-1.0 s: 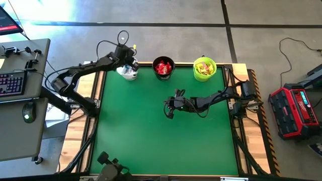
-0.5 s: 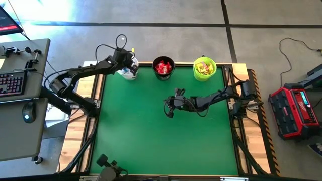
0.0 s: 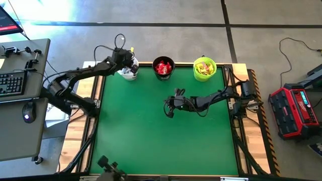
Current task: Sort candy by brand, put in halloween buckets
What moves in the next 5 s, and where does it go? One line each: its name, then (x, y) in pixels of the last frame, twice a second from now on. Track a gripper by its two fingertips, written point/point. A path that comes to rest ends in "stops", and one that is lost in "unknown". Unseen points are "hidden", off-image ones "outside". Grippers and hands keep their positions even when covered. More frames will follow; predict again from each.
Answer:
robot's left gripper: (132, 59)/(134, 60) (139, 66)/(139, 66) (140, 77)/(140, 77) (140, 80)/(140, 80) (142, 85)/(142, 85) (135, 93)/(135, 93) (128, 96)/(128, 96) (126, 93)/(126, 93) (125, 90)/(125, 90) stops
robot's right gripper: (163, 101)/(163, 101) (163, 98)/(163, 98) (175, 93)/(175, 93) (190, 92)/(190, 92) (197, 92)/(197, 92) (200, 92)/(200, 92) (203, 93)/(203, 93) (205, 89)/(205, 89) (206, 85)/(206, 85) stops

